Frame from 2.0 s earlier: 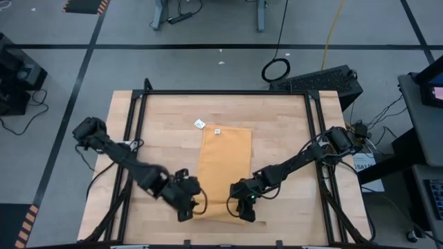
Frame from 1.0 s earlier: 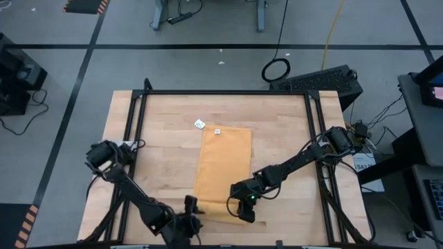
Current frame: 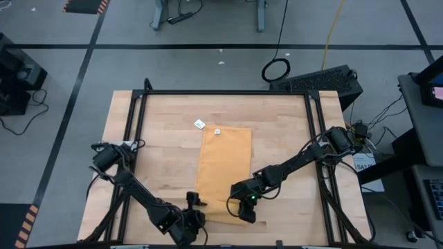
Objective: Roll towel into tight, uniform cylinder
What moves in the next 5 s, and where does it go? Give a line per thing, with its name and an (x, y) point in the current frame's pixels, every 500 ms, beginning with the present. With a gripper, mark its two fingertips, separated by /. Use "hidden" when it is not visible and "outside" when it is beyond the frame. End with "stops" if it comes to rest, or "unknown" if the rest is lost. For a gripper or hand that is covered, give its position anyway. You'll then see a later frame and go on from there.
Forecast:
robot's left gripper: (207, 204)/(206, 221) (207, 198)/(206, 215) (211, 207)/(210, 212) (213, 208)/(213, 209) (212, 208)/(212, 210) (211, 208)/(211, 210) (213, 206)/(213, 207) stops
robot's right gripper: (239, 213)/(239, 213) (239, 214)/(239, 213) (240, 215)/(240, 212) (255, 205)/(257, 189) (251, 224)/(251, 204) (247, 224)/(247, 204) (247, 223)/(247, 203) (246, 229)/(247, 209) (244, 227)/(245, 207) (241, 223)/(243, 203) (241, 221)/(243, 202)

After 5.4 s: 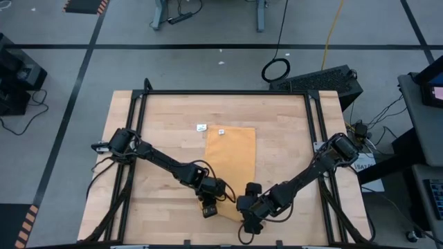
orange towel: (228, 174) (228, 172) (230, 173) (234, 176) (234, 181) (234, 187) (234, 185) (233, 185) (233, 185) stops
robot's left gripper: (214, 205)/(214, 206) (215, 203)/(215, 205) (215, 204)/(215, 205) (213, 207)/(213, 209) (209, 214)/(209, 216) (208, 219)/(207, 220) (210, 210)/(210, 211) (211, 211)/(211, 211) (211, 209)/(211, 209) stops
robot's right gripper: (242, 221)/(243, 201) (242, 220)/(242, 200) (244, 215)/(244, 202) (246, 213)/(246, 212) (243, 223)/(243, 223) (243, 226)/(243, 225) (244, 222)/(244, 221) (259, 217)/(257, 208) (253, 230)/(252, 212) (240, 227)/(243, 212) (243, 220)/(245, 213)

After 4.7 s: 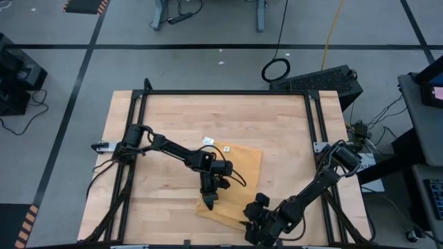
robot's left gripper: (210, 209)/(210, 209) (210, 200)/(211, 205) (205, 185)/(204, 193) (207, 195)/(203, 209) (206, 192)/(205, 207) (212, 174)/(212, 189) (216, 182)/(216, 197) (212, 201)/(209, 216) (209, 206)/(206, 225) (210, 202)/(207, 222) (211, 199)/(208, 217)
robot's right gripper: (241, 222)/(244, 212) (242, 216)/(242, 212) (240, 214)/(240, 212) (247, 214)/(249, 204) (245, 224)/(247, 214) (244, 211)/(246, 200) (242, 201)/(244, 189) (245, 231)/(246, 217) (238, 227)/(242, 207) (237, 224)/(241, 205) (237, 221)/(240, 207)

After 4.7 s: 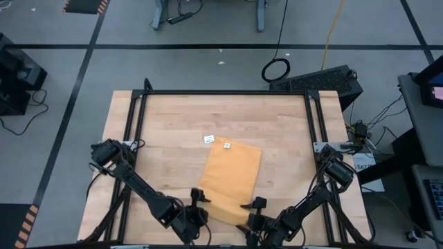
orange towel: (229, 181) (230, 181) (230, 183) (232, 185) (233, 185) (235, 184) (235, 184) (236, 183) stops
robot's left gripper: (211, 201)/(208, 220) (212, 197)/(208, 215) (211, 207)/(209, 215) (216, 211)/(216, 212) (221, 209)/(221, 210) (223, 210)/(223, 211) (226, 205)/(226, 207) (218, 201)/(216, 212) (222, 200)/(221, 214) (220, 208)/(218, 226) (220, 194)/(221, 212)
robot's right gripper: (237, 224)/(241, 205) (237, 219)/(240, 208) (238, 220)/(240, 212) (256, 227)/(257, 211) (248, 230)/(249, 211) (245, 217)/(249, 198) (247, 210)/(247, 206) stops

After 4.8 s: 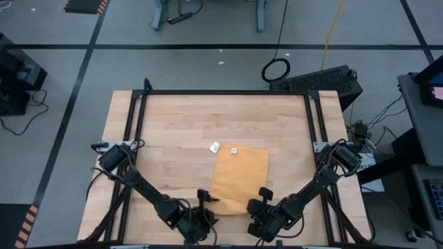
robot's left gripper: (220, 201)/(219, 220) (222, 198)/(221, 211) (223, 209)/(223, 212) (222, 210)/(222, 211) (223, 208)/(224, 210) (226, 210)/(226, 213) (223, 191)/(222, 200) (226, 209)/(224, 219) (226, 189)/(226, 190) (225, 202)/(225, 202) (221, 197)/(221, 197)
robot's right gripper: (247, 209)/(248, 208) (247, 209)/(247, 208) (251, 215)/(251, 215) (263, 217)/(263, 208) (255, 218)/(256, 211) (255, 209)/(255, 208) stops

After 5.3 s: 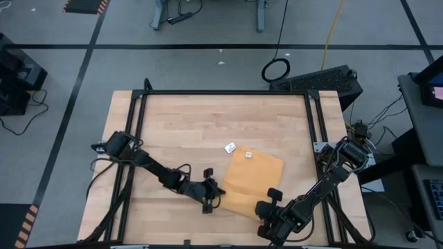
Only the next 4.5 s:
orange towel: (251, 183) (253, 185) (253, 184) (252, 183) (253, 182) (252, 182) (245, 189) (241, 190) (241, 187) (240, 184)
robot's left gripper: (225, 193)/(225, 193) (227, 195)/(227, 195) (227, 195)/(227, 196) (221, 205)/(219, 214) (226, 194)/(224, 210) (230, 195)/(228, 202) (219, 215)/(219, 217) (221, 210)/(222, 212) (222, 209)/(223, 212) (224, 206)/(224, 209)
robot's right gripper: (257, 210)/(257, 210) (260, 219)/(261, 215) (256, 215)/(262, 201) (258, 212)/(261, 204) (258, 212)/(260, 205) (257, 213)/(259, 206) (269, 223)/(270, 215) (262, 227)/(262, 215) (254, 215)/(255, 199) (254, 207)/(255, 204)

